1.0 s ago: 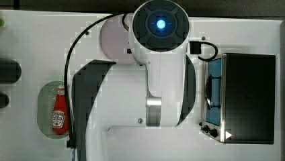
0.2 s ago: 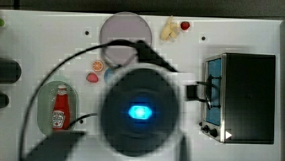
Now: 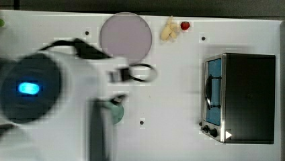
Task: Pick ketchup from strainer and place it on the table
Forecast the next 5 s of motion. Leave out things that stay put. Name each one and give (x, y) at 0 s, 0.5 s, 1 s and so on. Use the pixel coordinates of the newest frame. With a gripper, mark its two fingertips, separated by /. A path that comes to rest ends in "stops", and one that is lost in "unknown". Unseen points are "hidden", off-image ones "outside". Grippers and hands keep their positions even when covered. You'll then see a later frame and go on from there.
red ketchup bottle: hidden (61, 111) (61, 111) (61, 111) (61, 111) (62, 111) (61, 112) (63, 100) (66, 88) (68, 77) hidden
gripper: (116, 93)/(89, 77) (51, 109)/(24, 106) (35, 114)/(10, 115) (60, 117)/(39, 116) (65, 116)/(46, 115) (67, 114)/(52, 113) (63, 119)/(50, 117) (38, 121)/(22, 118) (27, 117)/(8, 114) (75, 83)/(58, 76) (138, 75)/(124, 63)

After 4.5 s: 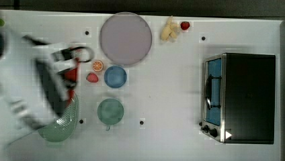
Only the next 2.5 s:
gripper: (73, 84)/(55, 77) (136, 74)/(122, 63) (162, 83)/(149, 73) (162, 95)/(151, 85) (159, 100)/(145, 90) (161, 92)/(144, 80)

